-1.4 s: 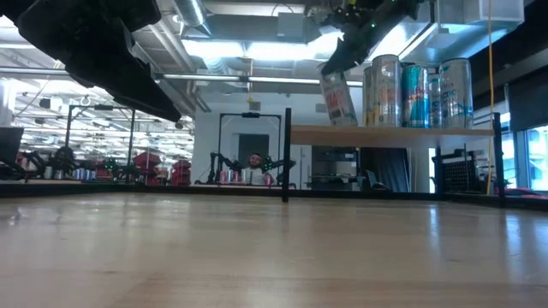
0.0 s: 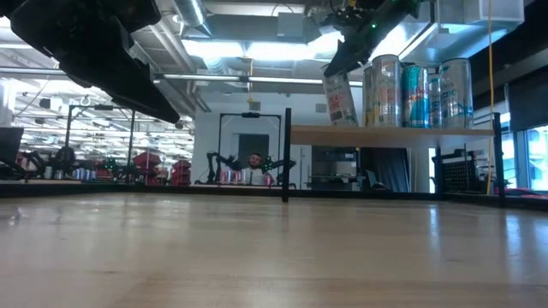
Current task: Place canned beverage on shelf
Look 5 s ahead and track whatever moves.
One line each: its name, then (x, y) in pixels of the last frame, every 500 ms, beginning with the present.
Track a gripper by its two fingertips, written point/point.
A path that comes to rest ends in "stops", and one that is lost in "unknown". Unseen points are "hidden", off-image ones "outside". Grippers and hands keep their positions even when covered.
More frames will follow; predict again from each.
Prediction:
robot's left gripper: (181, 121)/(172, 108) (182, 120)/(173, 108) (182, 120)/(173, 108) (182, 120)/(173, 108) (183, 118)/(175, 105) (200, 98)/(196, 81) (205, 65)/(195, 41) (47, 42)/outside outside outside outside
robot's right gripper: (325, 75)/(330, 78) (331, 67)/(336, 71) (336, 73)/(340, 76) (338, 75)/(343, 78) (330, 23)/(335, 33) outside outside outside outside outside outside

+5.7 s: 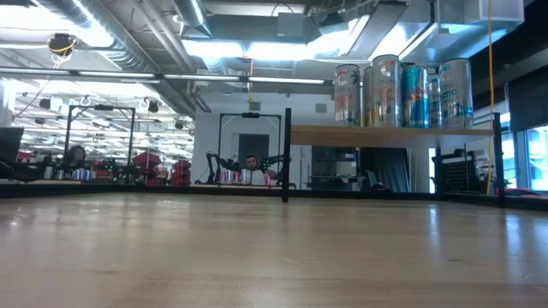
white Celsius Peach Vibe can: hidden (74, 96) (136, 108) (197, 121) (200, 133) (200, 133) (200, 133) (200, 133) (200, 133) (221, 101) (280, 52)
robot's left gripper: outside (92, 61)/(44, 23) (186, 94)/(169, 71) (225, 98)/(211, 74) (227, 96)/(206, 67) (170, 56)/(148, 27) (139, 130)/(103, 112) (137, 131)/(101, 110) stops
robot's right gripper: outside outside outside/(294, 23) (282, 81)/(284, 88) (280, 86)/(282, 94) (266, 41)/(267, 66) outside/(235, 31) (194, 40)/(210, 67) (185, 78)/(203, 99) (199, 88)/(207, 100) outside/(283, 17)

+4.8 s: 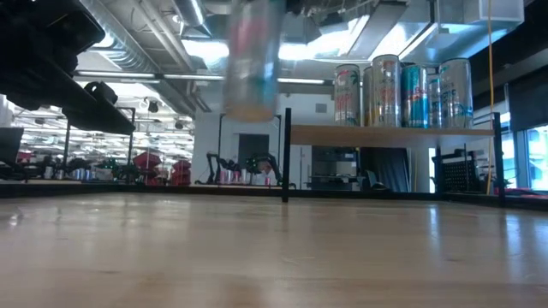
white Celsius Peach Vibe can: (254, 51) (319, 53) (343, 71) (352, 84) (354, 87) stops
robot's left gripper: (135, 131)/(100, 107) (134, 133)/(102, 106) (136, 130)/(99, 108) (146, 133)/(120, 112) (147, 131)/(121, 109) (149, 128)/(123, 105) (158, 113)/(140, 82) (173, 99)/(162, 78) (194, 99)/(192, 96) (163, 91)/(163, 90) (149, 93)/(149, 93)
robot's right gripper: (241, 6)/(244, 29) (313, 21)/(313, 32) (335, 55)/(336, 58) (343, 64)/(342, 69) (342, 74)/(341, 78) (344, 70)/(344, 75) (330, 37)/(338, 51) (341, 30)/(334, 39) (372, 52)/(370, 55) (411, 65)/(407, 68) (421, 100)/(419, 103)

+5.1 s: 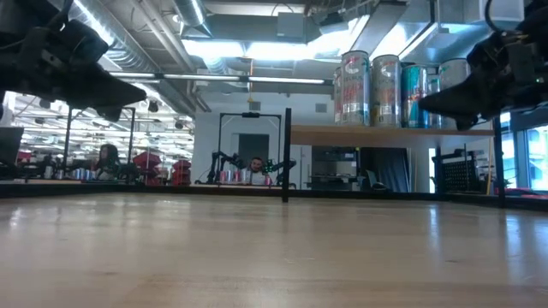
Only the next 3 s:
robot's left gripper: (147, 96)/(147, 96) (140, 75)/(140, 75) (143, 80)/(143, 80) stops

